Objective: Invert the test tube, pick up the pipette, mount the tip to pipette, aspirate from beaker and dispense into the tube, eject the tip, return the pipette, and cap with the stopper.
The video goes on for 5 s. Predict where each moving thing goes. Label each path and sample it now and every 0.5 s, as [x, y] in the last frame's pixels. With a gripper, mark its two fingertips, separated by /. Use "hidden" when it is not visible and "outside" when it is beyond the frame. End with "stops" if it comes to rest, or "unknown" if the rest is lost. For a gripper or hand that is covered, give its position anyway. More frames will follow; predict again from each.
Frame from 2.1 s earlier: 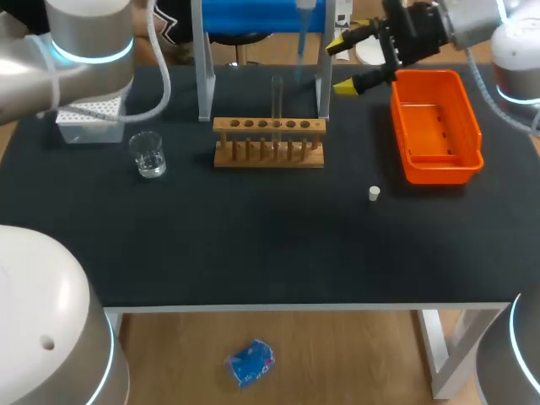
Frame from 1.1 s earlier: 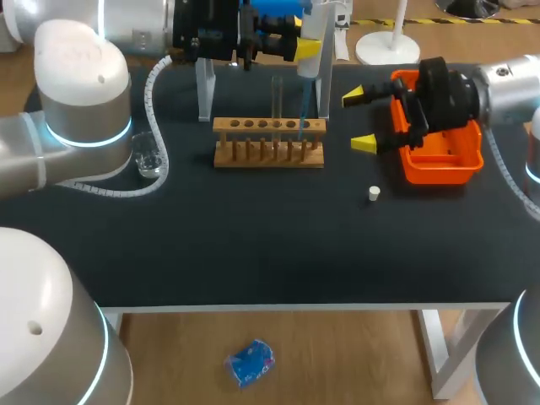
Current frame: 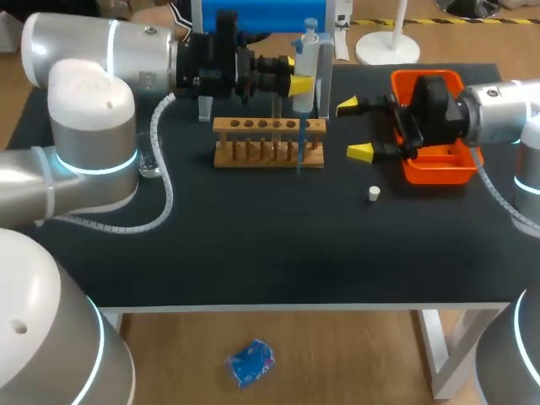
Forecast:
white and blue pipette: [305, 82] [308, 95] [311, 99] [313, 101] [313, 103] [311, 104] [310, 103] [313, 104] [327, 100] [369, 91] [419, 82]
translucent blue pipette tip: [300, 161] [301, 172] [304, 175] [306, 176] [306, 177] [305, 177] [304, 175] [306, 178] [319, 175] [356, 166] [400, 154]
robot's left gripper: [311, 71]/[313, 79] [313, 85]/[315, 93] [317, 89]/[319, 97] [320, 92]/[322, 101] [319, 93]/[321, 101] [317, 92]/[319, 101] [317, 92]/[319, 101] [319, 92]/[321, 103] [307, 76]/[318, 107] stops
robot's right gripper: [344, 150]/[334, 114] [328, 132]/[318, 97] [314, 127]/[304, 93] [303, 127]/[293, 94] [300, 121]/[293, 99] [298, 119]/[293, 103] [298, 118]/[294, 107] [299, 118]/[297, 109] [308, 117]/[305, 108] [353, 109]/[350, 100] [407, 93]/[404, 83]

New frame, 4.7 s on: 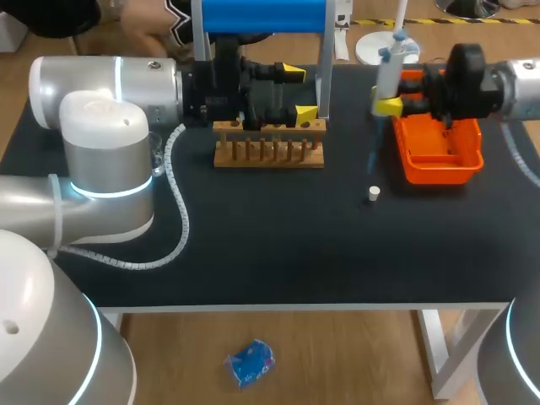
white and blue pipette: [386, 87] [441, 78] [478, 68] [473, 55] [469, 47] stops
translucent blue pipette tip: [371, 162] [418, 149] [453, 139] [448, 126] [444, 117] stops
robot's left gripper: [306, 76]/[317, 108] [308, 73]/[320, 105] [335, 63]/[347, 93] [345, 54]/[357, 83] [342, 50]/[354, 78] [343, 42]/[357, 71] [383, 9]/[400, 38] outside/[440, 26] [406, 8]/[428, 35] [415, 13]/[432, 35] [450, 6]/[452, 8]
robot's right gripper: [372, 103]/[369, 94] [425, 92]/[423, 83] [461, 80]/[459, 72] [461, 66]/[460, 58] [453, 59]/[451, 51] stops

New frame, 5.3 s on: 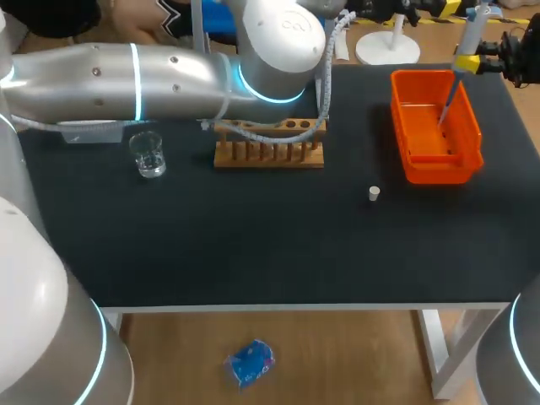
robot's left gripper: [460, 2]/[460, 2] outside outside outside outside outside [475, 2]/[475, 2] [475, 5]/[475, 6] [475, 10]/[475, 10] stops

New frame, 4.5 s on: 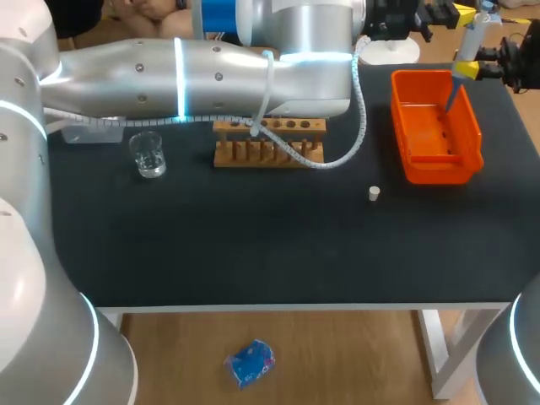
white and blue pipette: [467, 51] [468, 48] [468, 45] [468, 45] [468, 45] [464, 46] [442, 54] [420, 62] [393, 80] [366, 97] [334, 108]
robot's left gripper: [475, 14]/[475, 14] [478, 12]/[478, 12] outside outside/[449, 7] [407, 9]/[423, 39] [394, 10]/[411, 41] [348, 38]/[364, 69] [293, 55]/[307, 87] [258, 62]/[275, 96] [257, 68]/[274, 102] [246, 78]/[262, 112]
robot's right gripper: [453, 63]/[451, 55] [453, 63]/[451, 54] [453, 59]/[452, 51] [453, 59]/[452, 51] [453, 59]/[452, 51] [453, 59]/[452, 51] [451, 60]/[449, 51] [407, 76]/[404, 67] [368, 104]/[363, 95] [362, 109]/[357, 100] [319, 129]/[314, 120]

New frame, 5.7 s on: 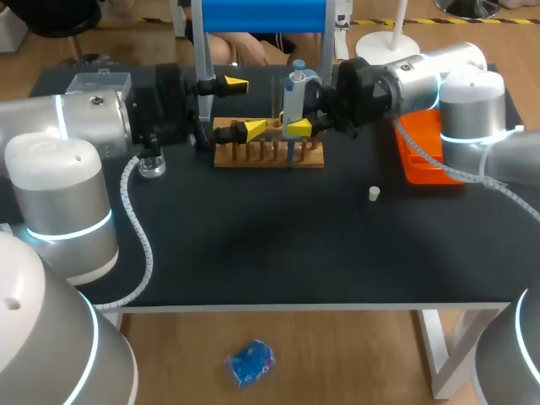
white and blue pipette: [294, 112] [280, 117] [275, 120] [273, 119] [273, 119] [273, 119] [273, 117] [272, 114] [256, 100] [232, 79] [230, 61]
robot's left gripper: [249, 86]/[265, 120] [251, 85]/[266, 118] [256, 83]/[270, 117] [262, 84]/[276, 117] [269, 85]/[281, 115] [274, 90]/[283, 112] [278, 98]/[282, 107] [277, 95]/[280, 103] [261, 79]/[265, 87] [234, 57]/[241, 63] [225, 38]/[232, 42]
robot's right gripper: [284, 129]/[278, 121] [270, 135]/[264, 126] [263, 138]/[258, 128] [261, 137]/[256, 127] [261, 137]/[256, 128] [261, 137]/[257, 128] [262, 136]/[257, 126] [266, 144]/[257, 124] [287, 135]/[275, 103] [325, 106]/[322, 76] [350, 88]/[358, 62]

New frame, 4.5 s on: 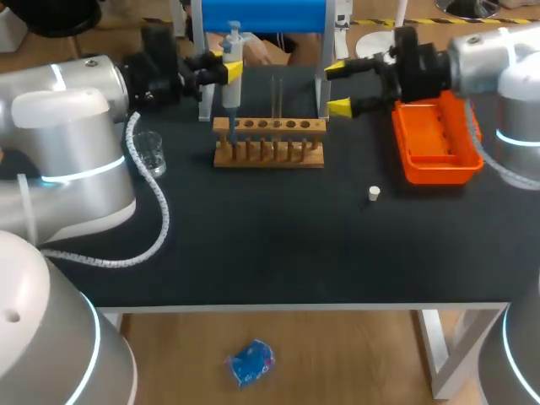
white and blue pipette: [232, 79] [230, 61] [228, 46] [224, 41] [216, 31] [215, 25] [215, 24] [215, 22] [216, 19] stops
robot's left gripper: [234, 57]/[241, 63] [225, 38]/[232, 42] [227, 23]/[235, 27] [224, 23]/[232, 27] [211, 9]/[220, 11] [212, 4]/[221, 5] stops
robot's right gripper: [325, 106]/[322, 76] [350, 88]/[358, 62] [342, 79]/[352, 53] [342, 74]/[355, 50] [325, 65]/[341, 45] [316, 60]/[332, 40] [315, 61]/[331, 41] [306, 58]/[323, 39] stops

